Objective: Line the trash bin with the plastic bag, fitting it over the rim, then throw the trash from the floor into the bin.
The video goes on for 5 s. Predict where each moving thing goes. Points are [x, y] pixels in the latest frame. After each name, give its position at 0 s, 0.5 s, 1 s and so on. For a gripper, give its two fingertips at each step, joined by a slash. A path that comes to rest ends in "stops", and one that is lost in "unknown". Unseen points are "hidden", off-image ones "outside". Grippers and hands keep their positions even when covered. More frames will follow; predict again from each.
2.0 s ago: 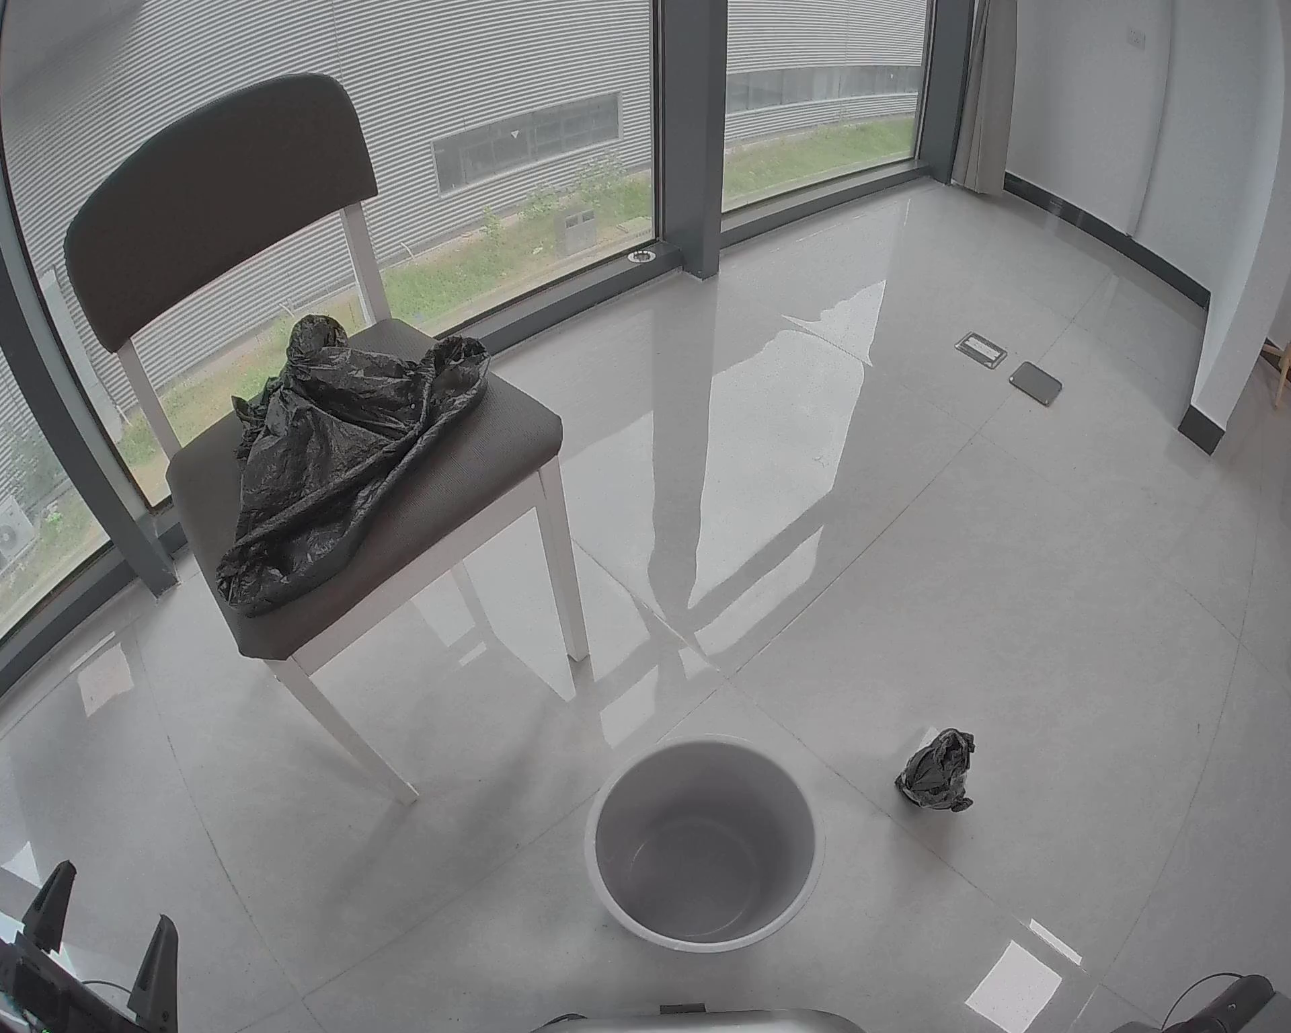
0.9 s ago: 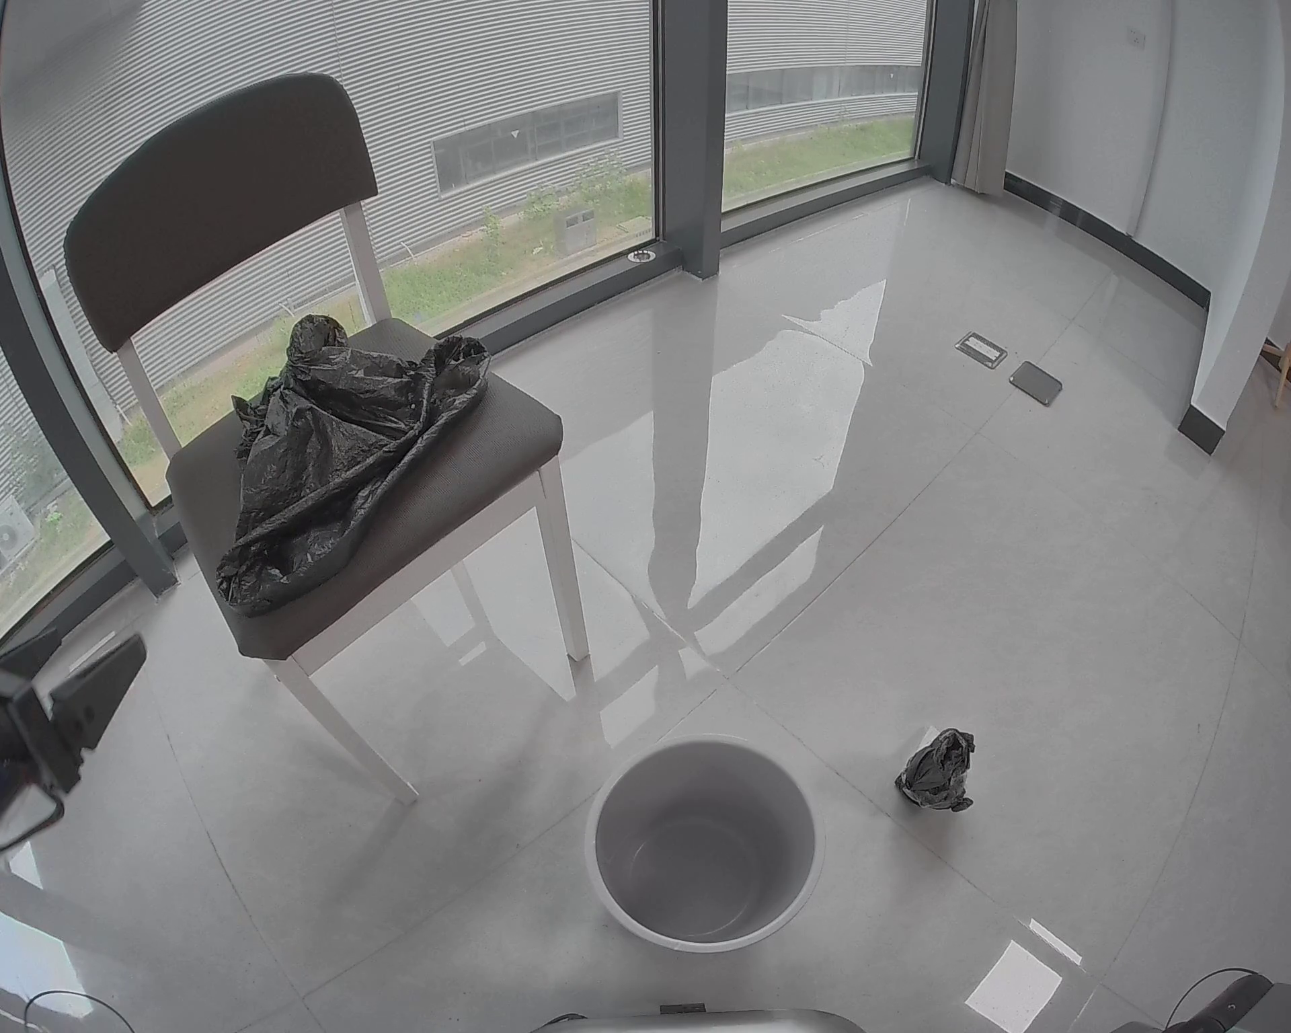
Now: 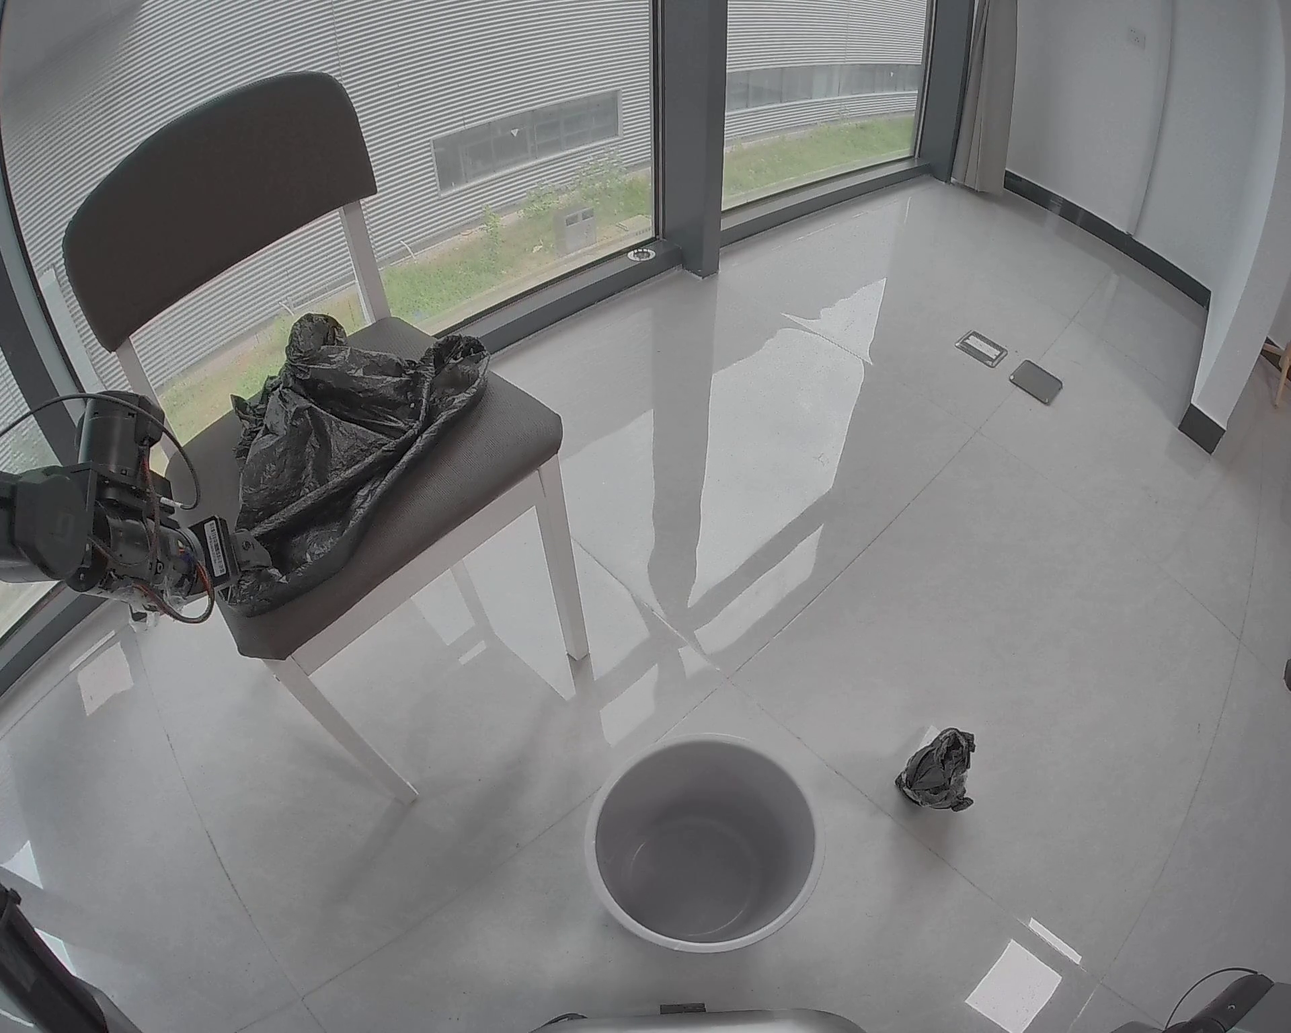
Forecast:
black plastic bin liner: [347, 454] [347, 454] [349, 451] [376, 432] [431, 460] [437, 526] [432, 475] [417, 464] [414, 454] [417, 440] [438, 461]
robot's left gripper: [181, 598]/[262, 565] [202, 603]/[281, 563] [244, 592]/[249, 590] [276, 482]/[281, 480] [314, 367]/[320, 365] [312, 296]/[320, 293] [314, 253]/[322, 250] [310, 239]/[317, 235] [307, 213]/[314, 209] [325, 192]/[333, 187] [327, 198]/[335, 193]
robot's right gripper: outside outside outside outside [1212, 597]/[1271, 533] [1003, 621]/[1100, 554] [788, 696]/[910, 620] [681, 715]/[802, 644] [588, 677]/[705, 619] [521, 624]/[633, 580] [576, 624]/[581, 622]

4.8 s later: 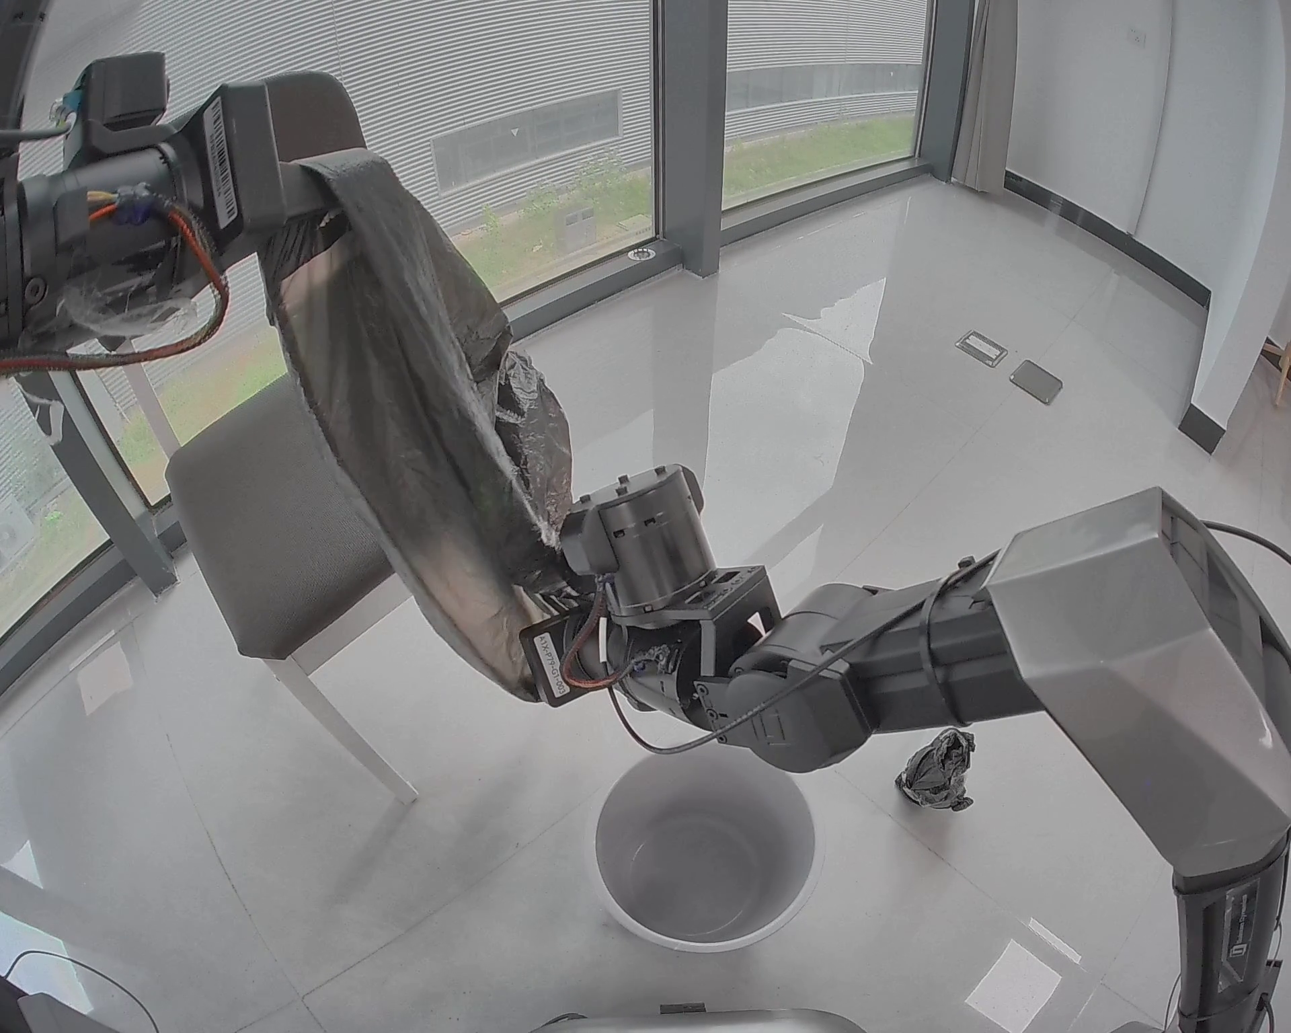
black plastic bin liner: [424, 424] [468, 534] [524, 694] [574, 820] [611, 886] [659, 900] [722, 875] [725, 868] [719, 864] [714, 859] [706, 865]
robot's left gripper: [327, 194]/[335, 190] [326, 295]/[334, 292] [381, 611]/[388, 613] [397, 687]/[404, 690] [441, 791]/[448, 795] [521, 806]/[528, 809] [614, 737]/[621, 738] [562, 713]/[568, 714] [564, 745]/[571, 745] [582, 781]/[589, 783] [567, 808]/[574, 810]
robot's right gripper: [557, 610]/[587, 599] [614, 701]/[620, 699] [723, 792]/[728, 789] [761, 866]/[766, 863] [799, 937]/[803, 933] [820, 961]/[824, 957] [885, 916]/[889, 913] [825, 823]/[830, 820] [828, 832]/[832, 830] [847, 839]/[850, 837] [831, 867]/[910, 817]

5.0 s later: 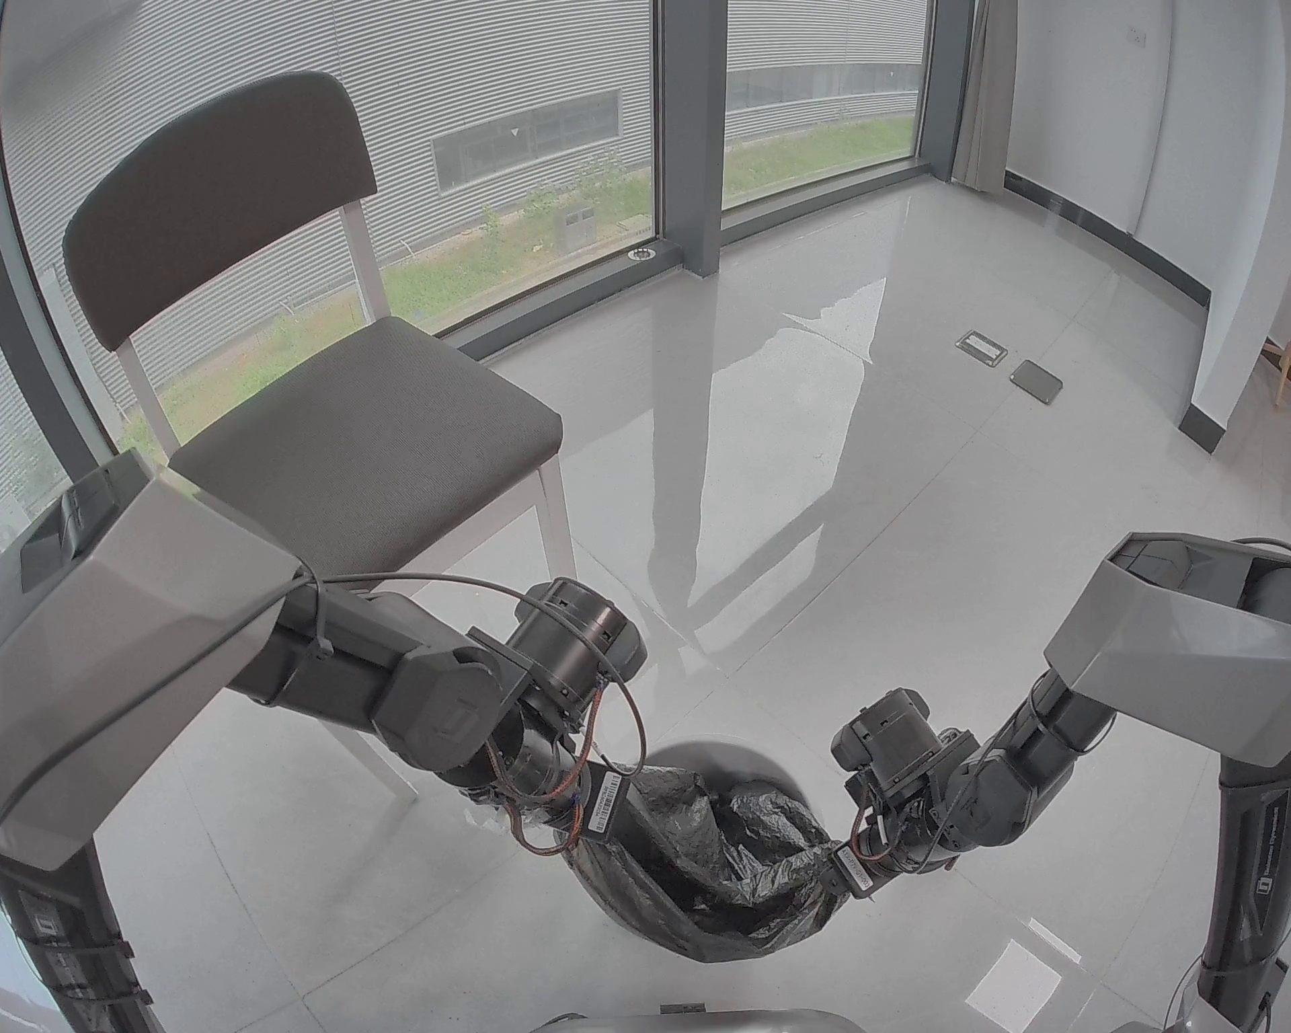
robot's left gripper: [569, 807]/[575, 809] [555, 801]/[561, 803] [477, 779]/[586, 818] [451, 729]/[566, 768] [438, 729]/[555, 769] [438, 724]/[555, 764] [436, 726]/[553, 765] [436, 725]/[553, 764] [432, 722]/[551, 760] stops
robot's right gripper: [831, 866]/[906, 819] [804, 850]/[886, 793] [749, 860]/[831, 794] [737, 878]/[804, 801] [776, 886]/[827, 803] [757, 873]/[803, 789] [750, 884]/[792, 801] [759, 893]/[797, 808] [765, 894]/[801, 807] [773, 883]/[798, 821] [774, 836]/[776, 832]

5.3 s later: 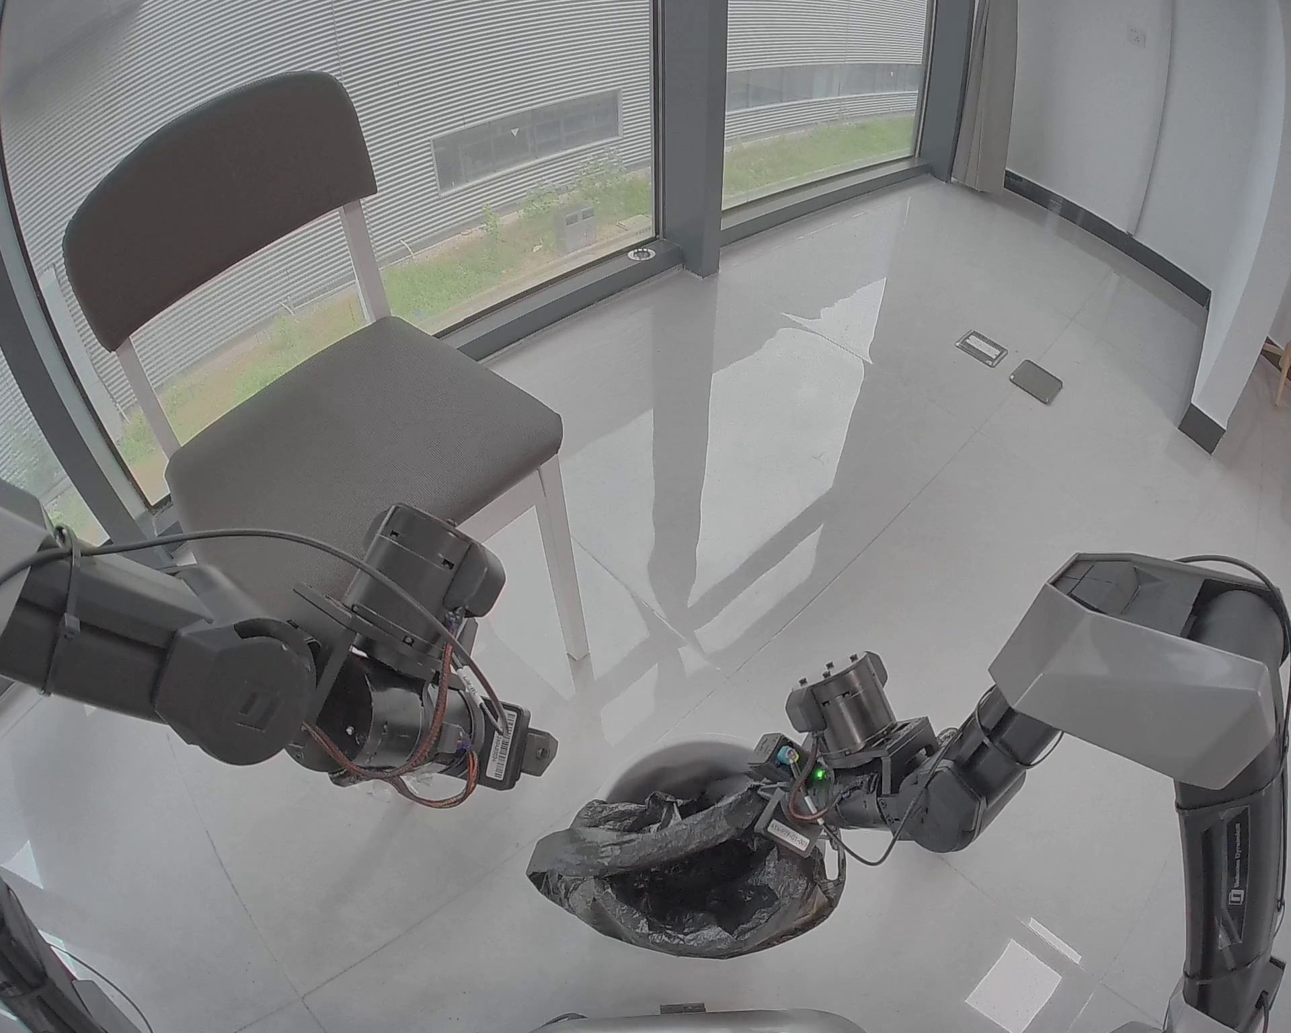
black plastic bin liner: [690, 870] [706, 836] [712, 824] [709, 829] [704, 835] [704, 835] [704, 835] [704, 835] [704, 835] [703, 820] [702, 808]
robot's left gripper: [423, 715]/[543, 753] [403, 725]/[524, 763] [399, 727]/[520, 763] [390, 728]/[512, 763] [378, 734]/[501, 769] [382, 704]/[505, 733] [382, 697]/[506, 725] [376, 698]/[499, 726] [375, 697]/[499, 725] stops
robot's right gripper: [770, 777]/[772, 773] [776, 679]/[779, 676] [771, 677]/[774, 674] [771, 694]/[791, 677] [749, 720]/[820, 666] [868, 677]/[944, 636] [919, 688]/[989, 657] [914, 709]/[983, 678] [921, 709]/[989, 680] [926, 704]/[993, 676] [927, 685]/[994, 662]

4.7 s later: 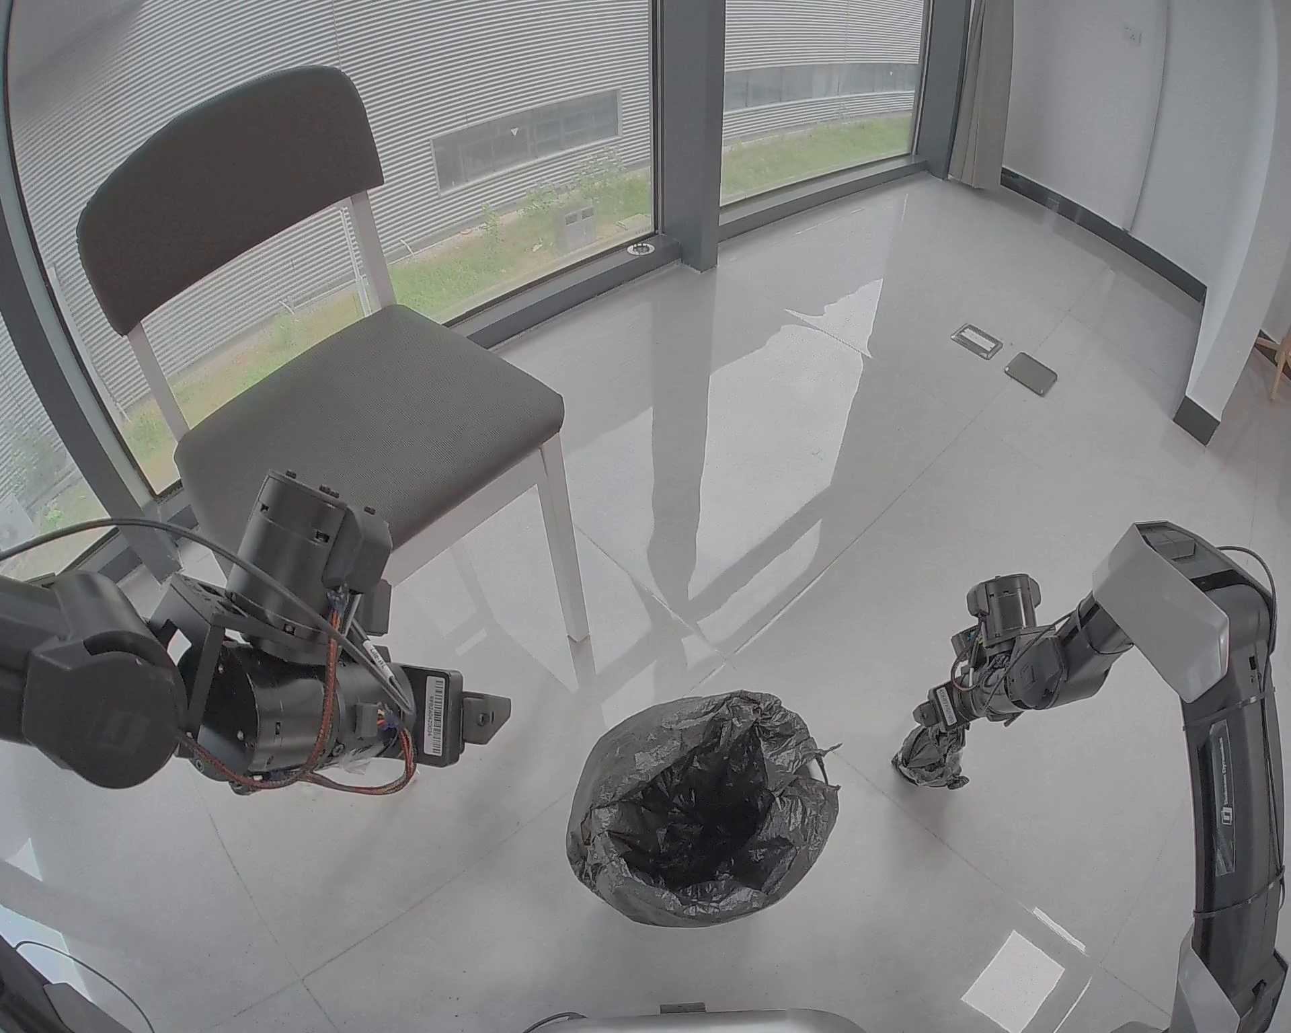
small crumpled black trash bundle: [930, 753] [930, 750] [930, 748] [931, 742] [937, 718] [944, 694] [900, 654] [836, 669] [780, 727] [723, 785] [714, 809]
robot's left gripper: [371, 692]/[497, 715] [369, 694]/[495, 717] [361, 706]/[486, 730] [356, 708]/[480, 731] [354, 707]/[478, 730] [353, 709]/[477, 732] [341, 738]/[462, 763] [340, 743]/[458, 767] [334, 739]/[452, 761] [322, 734]/[439, 754] [316, 733]/[433, 751]
robot's right gripper: [927, 706]/[993, 678] [924, 676]/[991, 655] [918, 701]/[983, 679] [915, 720]/[979, 697] [946, 720]/[952, 718] [967, 680]/[970, 679] [969, 575]/[973, 574] [845, 651]/[849, 648] [793, 762]/[797, 758] [742, 747]/[746, 743] [698, 770]/[766, 713]

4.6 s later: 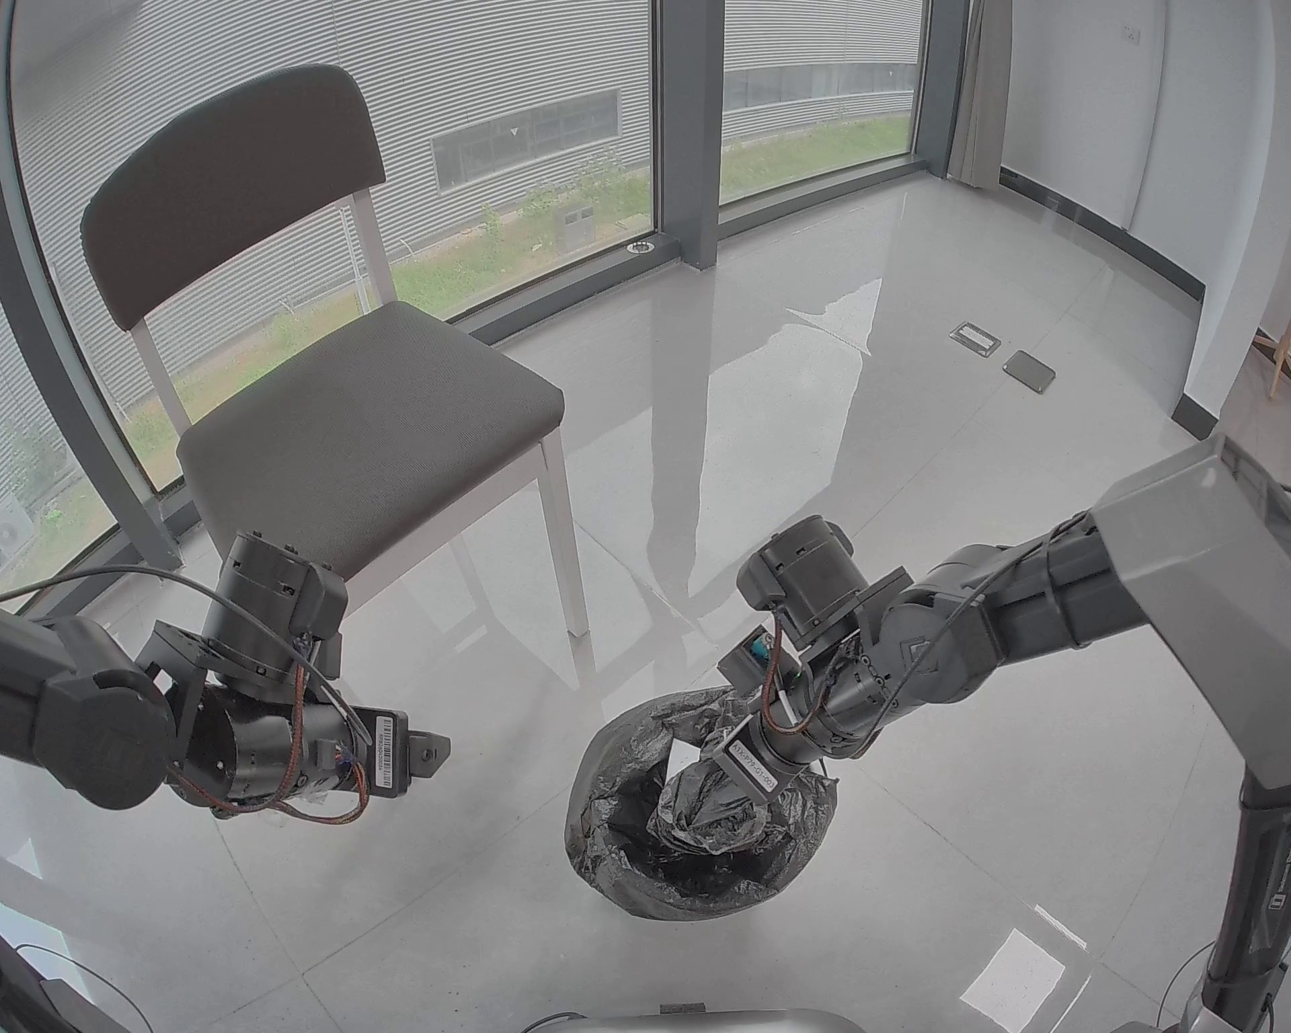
small crumpled black trash bundle: [712, 797] [714, 812] [717, 826] stops
robot's left gripper: [321, 733]/[438, 753] [315, 733]/[432, 751] [274, 691]/[387, 703] [108, 598]/[207, 584] outside/[30, 737] outside outside outside outside outside/[61, 917] [12, 847]/[93, 863]
robot's right gripper: [736, 748]/[740, 745] [700, 768]/[773, 708] [731, 699]/[818, 649] [956, 473]/[1062, 449] outside outside outside [1228, 852]/outside [1220, 858]/[1288, 814] stops

